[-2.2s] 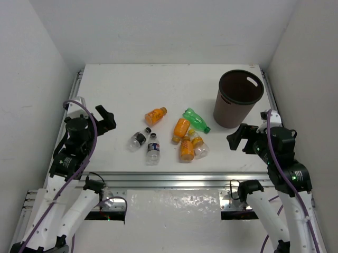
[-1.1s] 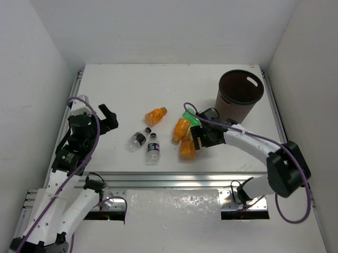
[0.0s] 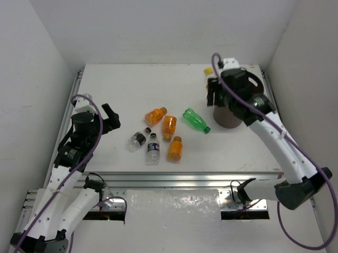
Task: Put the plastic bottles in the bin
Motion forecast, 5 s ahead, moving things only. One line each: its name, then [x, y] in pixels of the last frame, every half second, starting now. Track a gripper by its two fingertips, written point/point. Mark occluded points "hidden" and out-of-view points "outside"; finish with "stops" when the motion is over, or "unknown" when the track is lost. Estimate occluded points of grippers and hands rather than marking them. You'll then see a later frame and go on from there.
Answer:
clear bottle with yellow cap: [210, 83] [233, 73] hidden hidden hidden hidden hidden hidden hidden hidden hidden
orange bottle: [155, 116] [155, 116] [155, 115] [154, 115] [151, 110] [158, 99] [173, 100] [205, 92] [230, 87] [234, 99] hidden
orange bottle: [169, 128] [166, 128] [165, 127] [165, 127] [168, 129] [173, 132] [175, 133] stops
orange bottle: [175, 149] [179, 149] [186, 149] [192, 148] [192, 148] [188, 149] [188, 149] [190, 149] stops
clear bottle with black label: [138, 140] [138, 140] [138, 140] [138, 140] [138, 140] [138, 140] [138, 140] [138, 140] [138, 140] [137, 139] [133, 134]
robot's left gripper: [98, 121]/[117, 115] [107, 122]/[125, 117] [138, 104]/[155, 104] [144, 110]/[159, 112] [145, 116]/[152, 117] [143, 102]/[152, 102] [169, 115]/[176, 117] [157, 105]/[174, 106] [129, 117]/[148, 115] [129, 134]/[147, 135] [129, 143]/[134, 143]
robot's right gripper: [210, 97]/[224, 95] [229, 85]/[251, 86] [217, 101]/[237, 99] [208, 113]/[226, 109] [205, 114]/[221, 109] [188, 114]/[199, 112] [169, 100]/[177, 98] [186, 87]/[193, 88] [233, 74]/[253, 79] [229, 81]/[250, 85] [206, 95]/[225, 95]

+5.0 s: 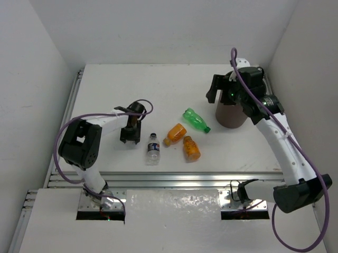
clear bottle with black label: [132, 136] [149, 111] [172, 112] [201, 98] [243, 89] hidden hidden [238, 100] [238, 100] hidden hidden
clear Pepsi bottle with blue label: [153, 150] [153, 150] [153, 150] [153, 150] [153, 150] [153, 150] hidden [157, 125] [179, 120] [226, 84] [241, 95]
robot's left gripper: [129, 143]/[135, 143] [149, 119]/[155, 120] [170, 123]/[176, 127] [145, 117]/[162, 116] [145, 139]/[163, 137] [145, 152]/[161, 149] [145, 151]/[156, 150] [160, 135]/[167, 139] [161, 136]/[173, 143] [157, 133]/[172, 138] [170, 127]/[187, 132]
robot's right gripper: [208, 94]/[228, 95] [172, 112]/[180, 110] [161, 107]/[163, 106] [210, 75]/[217, 76] [239, 70]/[259, 75] [228, 72]/[249, 77] [188, 106]/[202, 106] [154, 126]/[160, 122] [160, 116]/[166, 114] [234, 62]/[245, 65] [227, 76]/[249, 78]

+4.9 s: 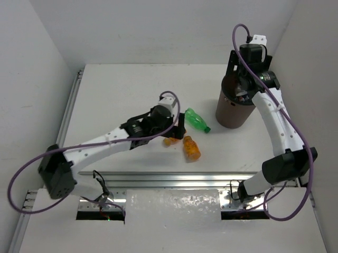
orange bottle: [175, 134] [175, 134] [171, 134] [168, 135] [173, 132] [188, 112] [223, 88] [235, 89] stops
orange bottle: [191, 149] [191, 149] [191, 149] [191, 149] [191, 149] [191, 149] [191, 149] [191, 148] [185, 147] [170, 146] [167, 142]
robot's left gripper: [167, 126]/[185, 131] [168, 128]/[184, 134] [168, 133]/[177, 136] [168, 133]/[176, 138] [170, 130]/[177, 137] [163, 123]/[176, 132] [156, 128]/[174, 126] [181, 142]/[199, 138] [181, 154]/[194, 150] [167, 151]/[177, 152] [167, 146]/[174, 151]
robot's right gripper: [234, 69]/[256, 73] [216, 100]/[237, 100] [198, 109]/[215, 106] [179, 114]/[190, 113] [163, 128]/[175, 126] [175, 120]/[185, 119] [237, 68]/[255, 71] [239, 78]/[262, 82] [225, 88]/[247, 90] [186, 130]/[198, 130] [165, 141]/[171, 141]

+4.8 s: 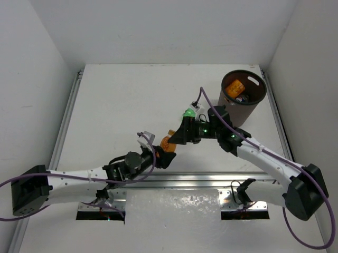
orange bottle: [167, 144] [167, 139] [205, 97] [237, 88] [245, 99] [245, 100] hidden [245, 100] stops
green bottle: [196, 120] [196, 120] [196, 120] [196, 120] [196, 120] [196, 120] [196, 98] [224, 80] [247, 80] [251, 84] [252, 83]
robot's left gripper: [167, 149]/[175, 153] [165, 145]/[177, 153] [158, 145]/[173, 150] [155, 149]/[172, 153] [137, 136]/[155, 132] [133, 132]/[153, 130] [134, 132]/[153, 132] [123, 130]/[143, 129] [125, 132]/[145, 132] [123, 132]/[144, 131] [103, 117]/[124, 110]
robot's right gripper: [169, 140]/[178, 139] [164, 140]/[169, 140] [201, 84]/[212, 85] [237, 75]/[257, 81] [186, 102]/[203, 96] [185, 117]/[198, 110] [184, 114]/[190, 111] [240, 57]/[250, 58] [244, 65]/[255, 67] [241, 65]/[262, 70] [231, 105]/[251, 107]

